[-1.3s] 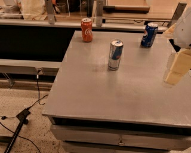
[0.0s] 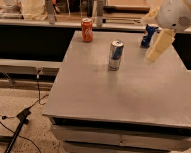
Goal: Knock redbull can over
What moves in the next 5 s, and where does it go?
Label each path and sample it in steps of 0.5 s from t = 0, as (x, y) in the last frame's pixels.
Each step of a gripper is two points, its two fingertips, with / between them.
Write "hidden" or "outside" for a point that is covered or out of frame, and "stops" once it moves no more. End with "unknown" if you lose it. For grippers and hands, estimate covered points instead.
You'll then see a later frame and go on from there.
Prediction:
silver and blue Red Bull can: (115, 55) (115, 55) (115, 55) (115, 55) (115, 55) (115, 55) (115, 55) (115, 55) (110, 52) (106, 46) (109, 42)
robot gripper with yellow fingers: (148, 62)/(141, 21) (138, 58)/(132, 21) (128, 53)/(124, 21) (123, 59)/(120, 30) (117, 64)/(115, 39) (114, 68)/(113, 45) (115, 69)/(113, 46) (108, 62)/(109, 49) (101, 58)/(103, 49) (99, 56)/(100, 46) (103, 53)/(103, 44)

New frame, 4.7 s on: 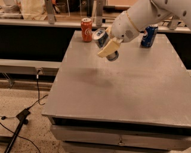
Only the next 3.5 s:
silver and blue Red Bull can: (105, 45) (111, 41) (128, 44) (141, 55) (142, 70) (142, 70) (141, 69) (140, 70)
robot gripper with yellow fingers: (98, 55)/(99, 45) (105, 53)/(105, 43) (124, 57)/(124, 47) (137, 67)/(137, 57) (139, 81)/(138, 71) (139, 81)/(138, 70) (142, 82)/(139, 63) (145, 83)/(141, 58)

